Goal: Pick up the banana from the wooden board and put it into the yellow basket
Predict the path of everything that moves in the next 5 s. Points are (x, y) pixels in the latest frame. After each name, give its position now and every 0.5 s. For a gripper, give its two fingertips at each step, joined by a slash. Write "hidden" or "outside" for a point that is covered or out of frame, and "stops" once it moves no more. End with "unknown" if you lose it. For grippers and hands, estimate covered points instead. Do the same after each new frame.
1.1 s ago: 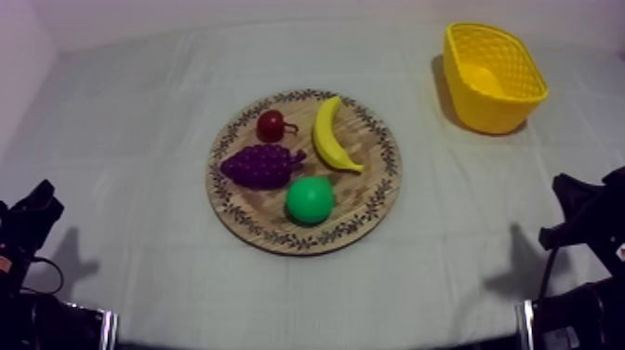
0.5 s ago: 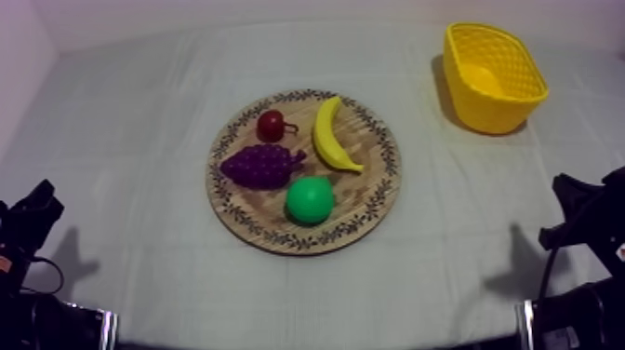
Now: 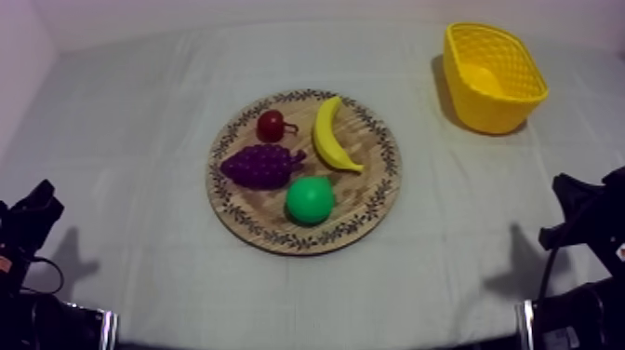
robot's right gripper: (557, 180)/(558, 180) (557, 180)/(558, 180) (558, 180)/(559, 180) (558, 173)/(559, 173) (565, 94)/(566, 94) (527, 26)/(527, 26) outside (393, 22)/(394, 21) (362, 30)/(392, 19) (334, 52)/(409, 24) (321, 98)/(383, 73)

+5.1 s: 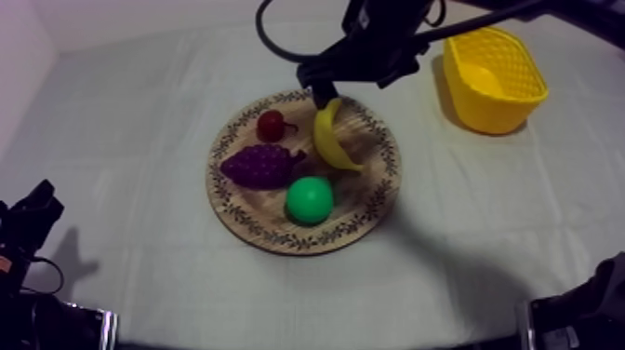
yellow banana: (332, 138) (332, 138) (333, 138) (341, 131) (378, 74) (455, 22) (509, 33) (508, 55) (491, 75) (486, 89) (488, 90)
robot's right gripper: (317, 106)/(376, 81) (305, 134)/(351, 113) (309, 137)/(343, 122) (317, 129)/(337, 120) (352, 57)/(374, 52) (440, 5)/(461, 5) (494, 20)/(513, 21) (493, 50)/(526, 45) (529, 31)/(539, 31) (558, 65)/(559, 65) (557, 147)/(558, 147)

